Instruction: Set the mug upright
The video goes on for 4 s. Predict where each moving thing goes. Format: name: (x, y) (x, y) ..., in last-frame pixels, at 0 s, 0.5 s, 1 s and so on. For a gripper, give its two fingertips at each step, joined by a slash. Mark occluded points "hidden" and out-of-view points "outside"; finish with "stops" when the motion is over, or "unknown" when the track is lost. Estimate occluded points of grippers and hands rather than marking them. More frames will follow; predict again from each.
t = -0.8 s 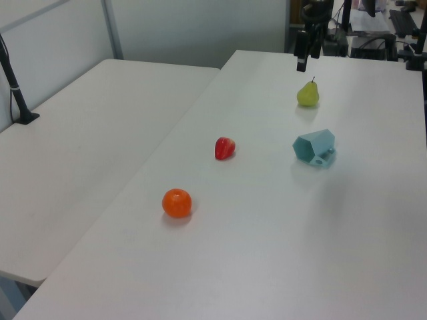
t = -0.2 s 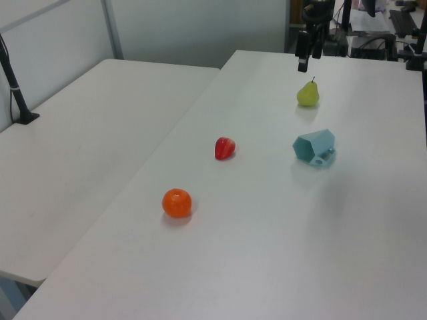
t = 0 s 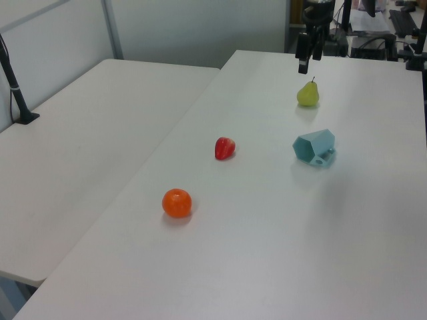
teal hexagonal mug: (315, 148) (315, 148) (315, 148) (315, 148) (320, 145) (322, 137) (307, 138) (287, 153) (285, 156)
gripper: (316, 60)/(302, 72) (312, 78)/(298, 97) (309, 105)/(297, 130) (312, 126)/(302, 149) (320, 132)/(317, 138) (323, 125)/(323, 128) (315, 122)/(314, 124) (282, 135)/(282, 137) (283, 139)/(285, 142)

